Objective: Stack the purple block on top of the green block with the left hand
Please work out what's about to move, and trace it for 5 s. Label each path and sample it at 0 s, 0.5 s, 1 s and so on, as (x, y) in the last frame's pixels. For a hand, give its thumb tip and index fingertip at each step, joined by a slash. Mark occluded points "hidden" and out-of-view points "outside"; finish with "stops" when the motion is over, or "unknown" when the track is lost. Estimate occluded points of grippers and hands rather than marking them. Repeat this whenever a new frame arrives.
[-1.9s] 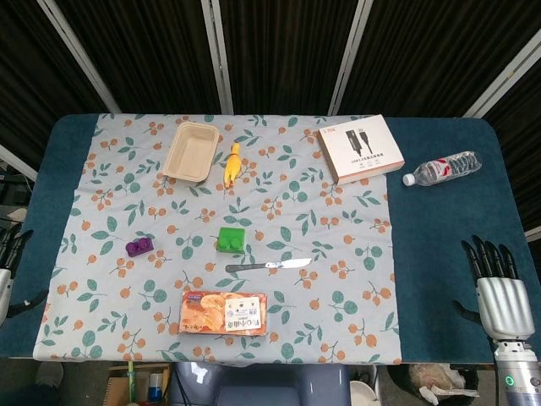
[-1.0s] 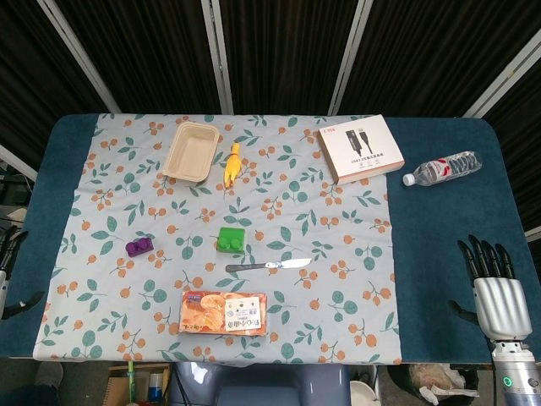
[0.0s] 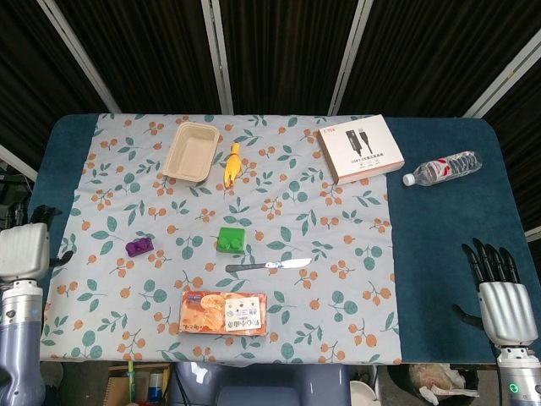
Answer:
left robot hand: (71, 253)/(61, 212) (99, 252)/(91, 219) (123, 254)/(116, 226) (138, 259)/(133, 230) (145, 260)/(140, 232) (143, 257)/(139, 229) (139, 255)/(135, 228) (137, 252)/(133, 225) (138, 251)/(133, 225) (136, 253)/(133, 226) (139, 258)/(136, 231)

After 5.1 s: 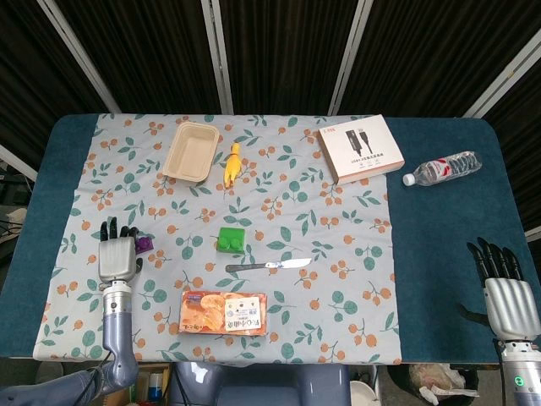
purple block: (139, 246) (139, 246) (139, 246) (138, 247) (137, 243) (142, 230) (165, 228) (191, 230) (200, 231) (203, 234) (220, 236)
left robot hand: (140, 259)/(137, 233) (142, 256)/(139, 234) (144, 254)/(141, 236) (143, 253)/(140, 237) (142, 250)/(139, 234) (145, 237)/(146, 220) (167, 235)/(170, 218) (193, 237)/(197, 219) (201, 239)/(205, 221) (204, 242)/(208, 224) (222, 244)/(227, 227)

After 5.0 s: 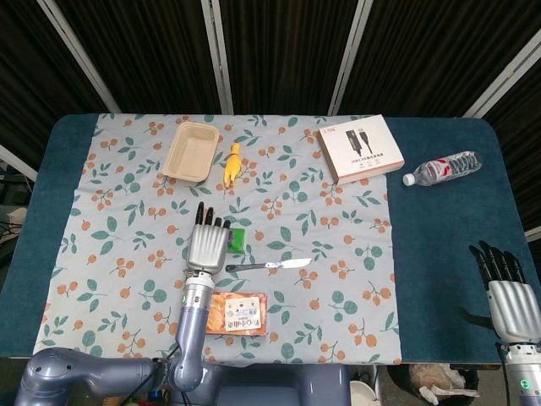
left robot hand: (222, 244)/(227, 227) (226, 245)/(231, 228) (230, 247)/(234, 230) (231, 248)/(235, 231) (230, 248)/(234, 231) (228, 248)/(233, 231) (225, 247)/(230, 230) (224, 246)/(229, 227) (221, 247)/(228, 217) (184, 247)/(191, 208) (84, 256)/(80, 211)
right robot hand: (459, 309)/(470, 246) (460, 309)/(470, 246) (460, 309)/(470, 246) (461, 309)/(472, 246) (462, 309)/(473, 246) (462, 309)/(473, 246) (462, 309)/(473, 246) (462, 309)/(473, 246) (461, 309)/(472, 246) (459, 309)/(468, 247) (452, 311)/(458, 249)

